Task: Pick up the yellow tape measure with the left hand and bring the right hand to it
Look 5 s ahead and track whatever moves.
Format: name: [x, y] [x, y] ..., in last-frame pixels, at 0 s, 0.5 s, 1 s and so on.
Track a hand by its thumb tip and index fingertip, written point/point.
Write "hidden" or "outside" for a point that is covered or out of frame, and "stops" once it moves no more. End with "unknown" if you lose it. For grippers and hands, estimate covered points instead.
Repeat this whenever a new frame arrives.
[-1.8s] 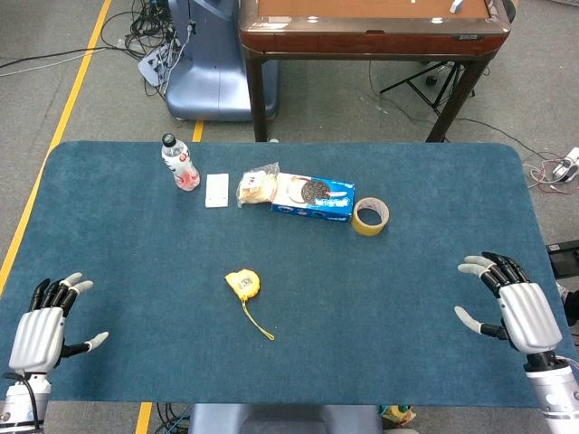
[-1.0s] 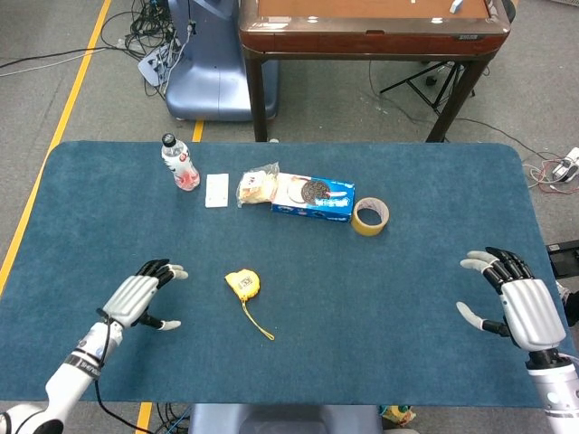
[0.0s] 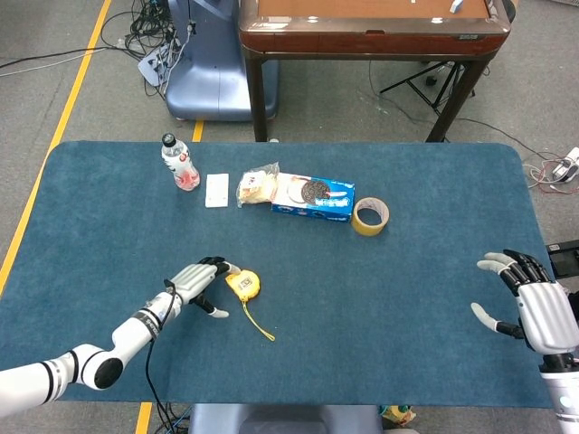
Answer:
yellow tape measure: [244, 286] [247, 294] [248, 298] [248, 298] [248, 299] [237, 289] [218, 278] [193, 276] [186, 275] [185, 275] [181, 282]
left robot hand: [228, 315]/[240, 272] [223, 339]/[237, 298] [235, 330]/[250, 284] [255, 318]/[272, 269] [262, 312]/[278, 263] [252, 298]/[263, 249] [237, 277]/[237, 229] [210, 267]/[206, 223] [205, 276]/[200, 246] [209, 275]/[197, 257] [203, 279]/[185, 266]
right robot hand: [471, 304]/[478, 264] [469, 305]/[475, 265] [469, 306]/[474, 266] [476, 307]/[482, 267] [481, 308]/[488, 268] [482, 309]/[489, 269] [484, 310]/[491, 270] [481, 309]/[488, 270] [478, 309]/[485, 269] stops

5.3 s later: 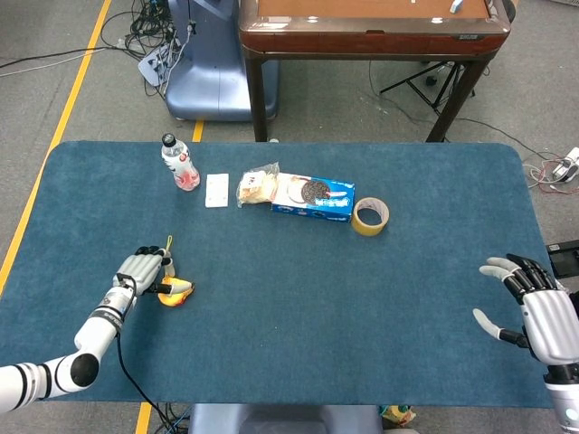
yellow tape measure: [175, 291] [173, 292] [173, 292] [173, 292] [172, 291] [174, 283] [189, 274] [212, 273] [232, 270] [240, 271] [244, 272]
left robot hand: [191, 287]/[172, 275] [177, 297]/[170, 272] [167, 312]/[178, 267] [168, 314]/[179, 273] [173, 310]/[180, 275] [179, 300]/[180, 267] [194, 293]/[194, 258] [217, 294]/[218, 255] [237, 292]/[238, 252] [245, 294]/[246, 253] [248, 296]/[250, 253]
right robot hand: [473, 309]/[479, 269] [469, 310]/[475, 269] [468, 311]/[473, 270] [469, 311]/[475, 272] [470, 312]/[476, 272] [456, 309]/[459, 271] [407, 299]/[405, 264] [345, 288]/[338, 253] [294, 287]/[286, 252] [272, 286]/[263, 252] [261, 286]/[252, 252]

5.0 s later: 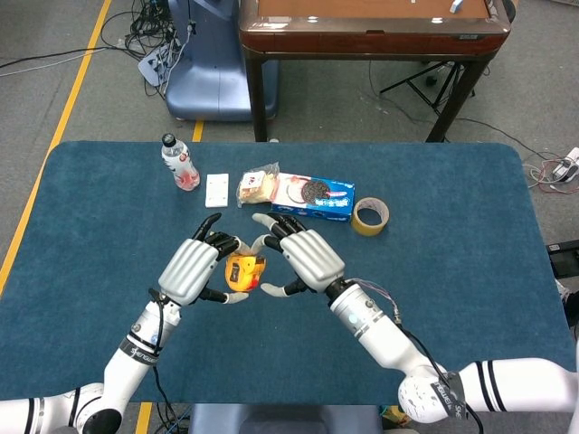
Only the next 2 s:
right robot hand: [261, 286]/[252, 252] [263, 283]/[258, 256] [264, 275]/[261, 259] [265, 272]/[267, 265] [269, 270]/[271, 264]

